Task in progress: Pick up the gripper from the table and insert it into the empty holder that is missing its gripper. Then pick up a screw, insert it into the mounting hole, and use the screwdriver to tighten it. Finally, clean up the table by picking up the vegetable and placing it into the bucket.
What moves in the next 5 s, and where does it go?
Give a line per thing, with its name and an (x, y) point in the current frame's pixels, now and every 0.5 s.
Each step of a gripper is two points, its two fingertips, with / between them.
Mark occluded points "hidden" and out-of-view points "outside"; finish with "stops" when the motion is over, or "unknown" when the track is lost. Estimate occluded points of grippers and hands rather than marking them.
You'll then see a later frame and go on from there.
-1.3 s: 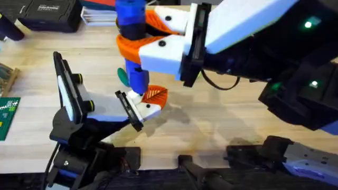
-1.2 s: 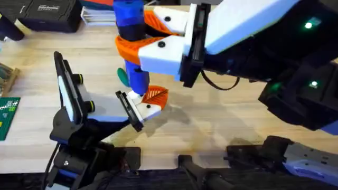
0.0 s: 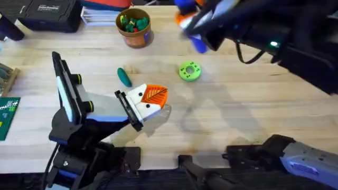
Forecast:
blue electric screwdriver: (191, 22) (222, 52) (226, 61) stops
green toy cucumber: (124, 77) (124, 77) (124, 77) (124, 77) (124, 77) (124, 77) (124, 77) (123, 77) (122, 56) (130, 20) (131, 22)
left gripper: (167, 88)/(168, 90) (167, 88)/(168, 90) (167, 88)/(168, 90) (148, 73)/(162, 78) (124, 54)/(154, 64) (106, 59)/(139, 57) (103, 73)/(133, 61) (114, 81)/(135, 72) (115, 55)/(129, 52) (120, 16)/(136, 11) (117, 19)/(139, 9)
right gripper: (182, 8)/(176, 17) (215, 45)/(210, 55) (218, 52)/(209, 77) (215, 53)/(208, 71) (212, 54)/(209, 60) (212, 54)/(209, 58) stops

